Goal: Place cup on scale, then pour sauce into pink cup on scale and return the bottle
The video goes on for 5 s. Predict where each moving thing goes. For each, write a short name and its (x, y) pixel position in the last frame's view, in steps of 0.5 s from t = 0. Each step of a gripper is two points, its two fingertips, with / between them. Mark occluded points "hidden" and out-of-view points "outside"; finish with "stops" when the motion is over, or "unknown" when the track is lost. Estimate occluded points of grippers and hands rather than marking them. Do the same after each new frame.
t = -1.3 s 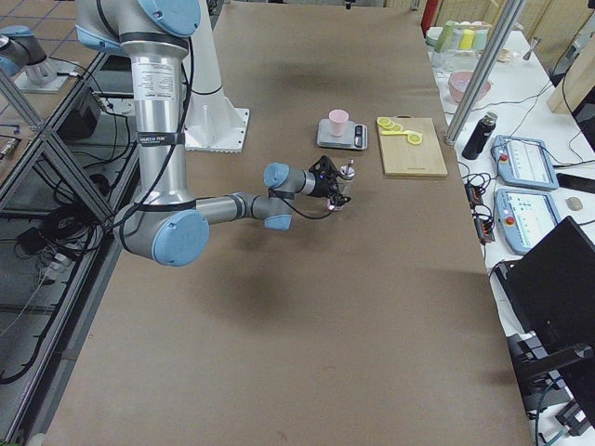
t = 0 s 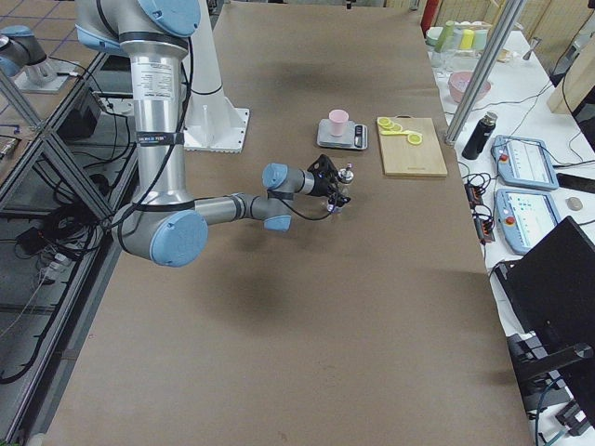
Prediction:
robot's left gripper: (351, 6)/(346, 12) (351, 6)/(346, 12) (351, 6)/(346, 12) (350, 6)/(346, 12) (350, 6)/(346, 12) (350, 5)/(346, 12) (350, 5)/(345, 12) (350, 5)/(345, 12) (350, 0)/(345, 7) outside/(338, 3) outside/(334, 2)
robot's right gripper: (339, 184)/(350, 201) (337, 189)/(348, 207) (335, 190)/(345, 208) (332, 190)/(341, 208) (325, 193)/(334, 211) (314, 204)/(323, 223) (310, 218)/(319, 238) (328, 239)/(336, 263) (364, 241)/(370, 269) (381, 253)/(386, 282) (374, 271)/(378, 302)

